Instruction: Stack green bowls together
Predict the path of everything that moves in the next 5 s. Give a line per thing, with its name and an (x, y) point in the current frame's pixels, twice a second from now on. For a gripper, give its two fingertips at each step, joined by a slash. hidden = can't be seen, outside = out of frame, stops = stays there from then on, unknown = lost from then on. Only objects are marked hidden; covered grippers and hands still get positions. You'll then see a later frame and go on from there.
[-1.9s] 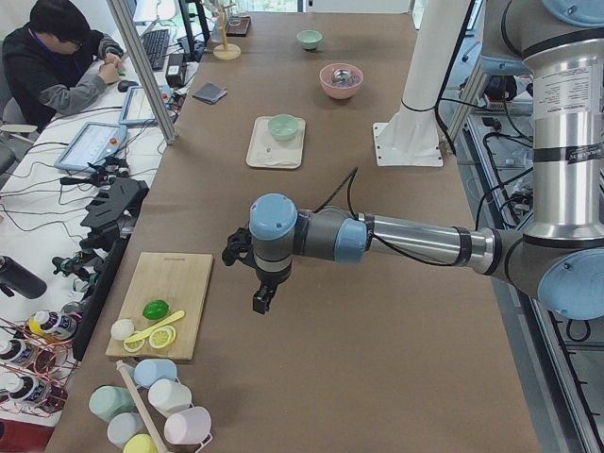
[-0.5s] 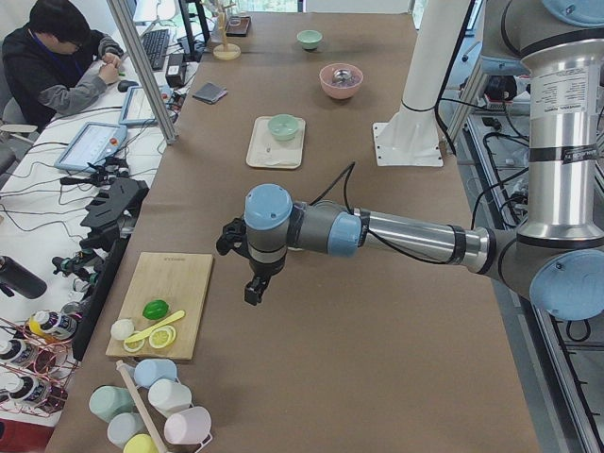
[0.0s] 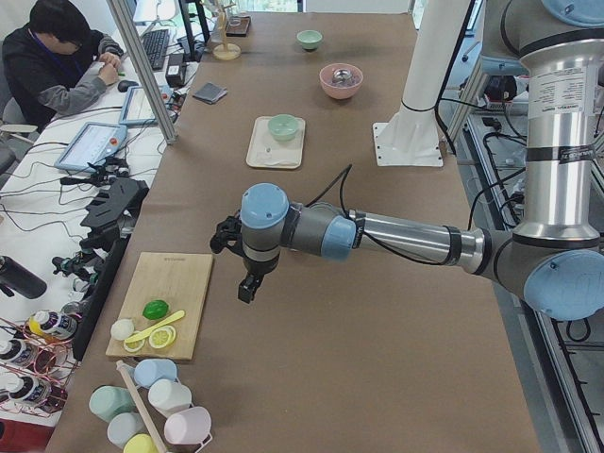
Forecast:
robot's left gripper: (251, 297)/(268, 268) (249, 300)/(267, 271) (256, 283)/(270, 255) (273, 259)/(280, 232) (282, 253)/(289, 228) (286, 252)/(292, 228) (287, 251)/(293, 232) (285, 253)/(291, 234) (289, 254)/(294, 235) (289, 252)/(294, 239) (287, 241)/(287, 240)
robot's right gripper: (299, 3)/outside (302, 10)/(301, 2) (303, 18)/(301, 11) (300, 27)/(300, 18) (298, 29)/(298, 20) stops

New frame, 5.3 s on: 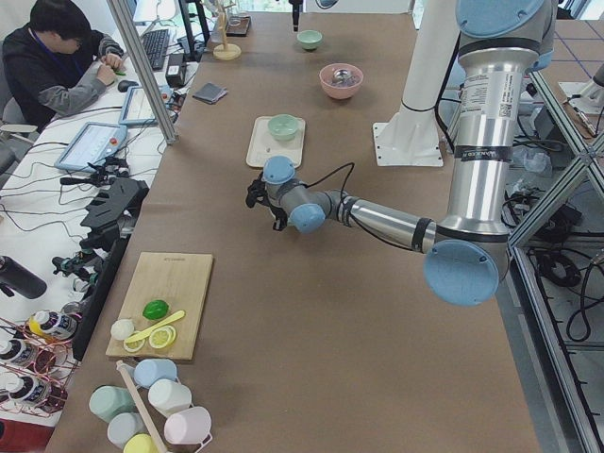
green bowl: hidden hidden (274, 140) (279, 115) (281, 111) (281, 115) (281, 120) stops
robot's left gripper: (284, 226)/(285, 225) (274, 192)/(274, 192) (277, 153)/(277, 152) (285, 126)/(285, 125) (282, 119)/(282, 118) (283, 123)/(283, 123) (284, 130)/(283, 130) stops

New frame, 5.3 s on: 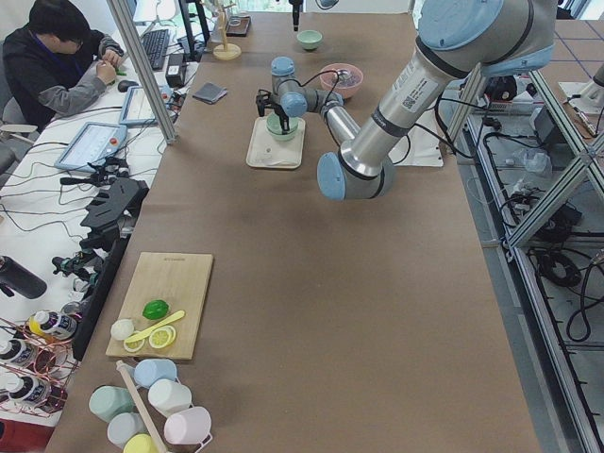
robot's left gripper: (285, 134)/(285, 134) (286, 135)/(285, 134) (286, 134)/(285, 134) (286, 135)/(286, 134) (286, 136)/(286, 135) (286, 137)/(285, 129) (284, 135)/(282, 117) (278, 155)/(279, 135) (270, 192)/(276, 171) (268, 204)/(275, 182) (268, 205)/(275, 183)
robot's right gripper: (297, 32)/(297, 22) (296, 32)/(297, 22) (297, 32)/(297, 22) (296, 32)/(297, 22) (296, 32)/(296, 22) (296, 32)/(296, 22) (297, 32)/(297, 22) (304, 32)/(303, 22) (315, 34)/(313, 25) (318, 36)/(316, 27) (315, 35)/(315, 30)

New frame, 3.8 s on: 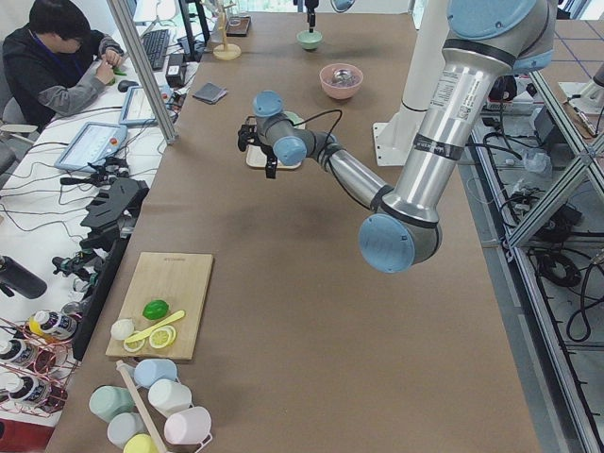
green bowl: (309, 40) (309, 40) (309, 40) (309, 40) (306, 41) (304, 43) (297, 43) (286, 41) (275, 40) (271, 55) (270, 74)
robot's left gripper: (273, 179)/(277, 158) (268, 203)/(275, 181) (268, 204)/(275, 183) (268, 205)/(275, 183) (268, 205)/(275, 183) (265, 204)/(272, 182) (250, 214)/(259, 191) (236, 258)/(252, 234) (249, 311)/(269, 283) (254, 326)/(274, 296) (255, 328)/(274, 298)
robot's right gripper: (312, 33)/(310, 24) (318, 36)/(316, 27) (316, 35)/(315, 28) (314, 35)/(314, 32) (314, 35)/(314, 32) (310, 34)/(310, 34) (298, 36)/(298, 35) (286, 33)/(286, 33) (278, 32)/(278, 32) (273, 45)/(273, 45) (274, 68)/(275, 68)

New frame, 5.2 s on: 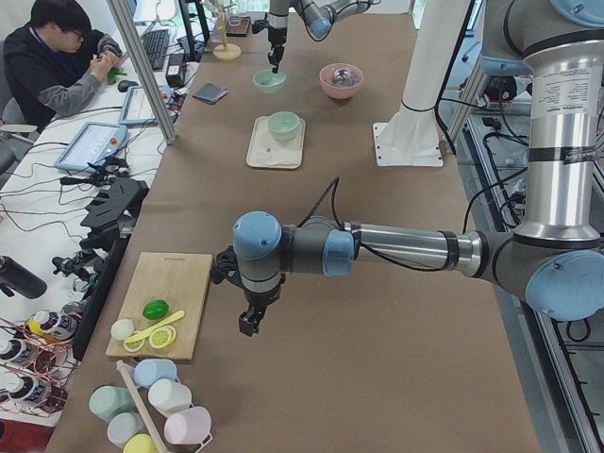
green bowl: (269, 81) (273, 92) (277, 103) (280, 110) (280, 115) (280, 118) stops
robot's right gripper: (275, 74)/(276, 74) (280, 88)/(281, 87) (285, 99)/(286, 98) (287, 103)/(287, 103) (287, 107)/(287, 107) (286, 111)/(287, 111) stops

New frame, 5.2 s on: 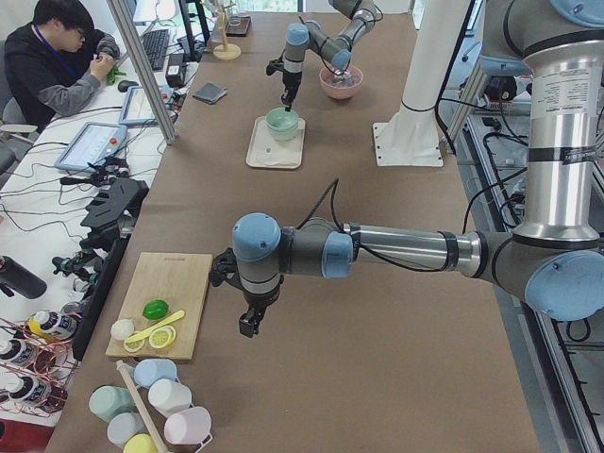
robot's left gripper: (255, 330)/(273, 299) (255, 330)/(273, 300) (255, 331)/(273, 300) (255, 331)/(273, 300) (255, 331)/(273, 300) (255, 331)/(273, 300) (256, 333)/(274, 301) (260, 331)/(272, 298) (268, 322)/(275, 287) (277, 327)/(283, 292) (274, 325)/(281, 290)
robot's right gripper: (288, 113)/(288, 112) (288, 113)/(288, 112) (285, 114)/(288, 110) (283, 115)/(290, 105) (278, 106)/(285, 96) (279, 74)/(281, 64) (291, 45)/(290, 35) (304, 23)/(302, 13) (311, 15)/(311, 6) (311, 12)/(312, 3) (310, 5)/outside

